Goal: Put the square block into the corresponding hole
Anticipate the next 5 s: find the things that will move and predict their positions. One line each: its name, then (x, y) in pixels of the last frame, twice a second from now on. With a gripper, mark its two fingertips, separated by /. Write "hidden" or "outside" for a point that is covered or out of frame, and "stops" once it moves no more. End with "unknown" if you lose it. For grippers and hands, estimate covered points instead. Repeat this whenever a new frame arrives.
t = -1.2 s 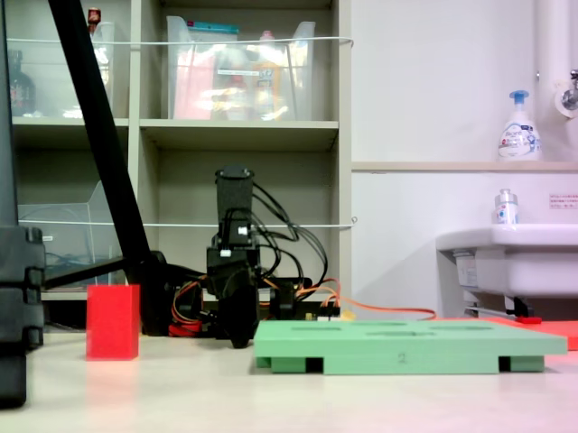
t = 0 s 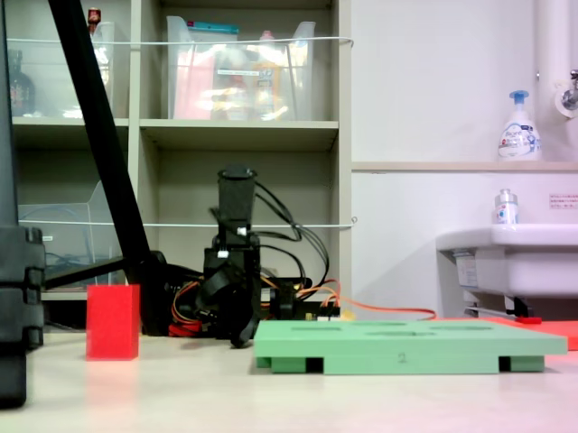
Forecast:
red square block: (113, 322) (113, 322) (113, 322) (113, 322) (113, 322) (122, 314) (156, 287) (242, 260) (272, 273) (303, 286) (318, 302)
black robot gripper: (204, 298)/(238, 345) (160, 278)/(216, 322) (116, 259)/(194, 300) (72, 240)/(172, 278) (44, 287)/(153, 333) (92, 310)/(154, 316) (131, 279)/(189, 287) (216, 255)/(271, 260) (245, 268)/(301, 273) (274, 282)/(330, 286) (290, 299)/(346, 302)

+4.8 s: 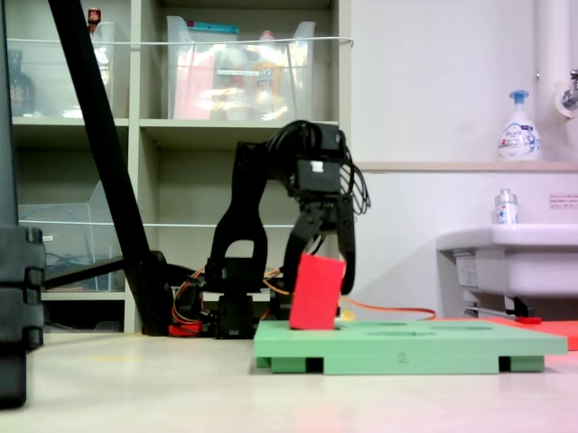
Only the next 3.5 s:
red square block: (317, 294) (321, 314) (315, 322) stops
black robot gripper: (288, 290)/(345, 294) (293, 312)/(348, 315) (252, 280)/(349, 327) (223, 236)/(294, 284) (194, 193)/(239, 241) (204, 311)/(233, 343) (229, 345)/(233, 346) (229, 345)/(233, 346)

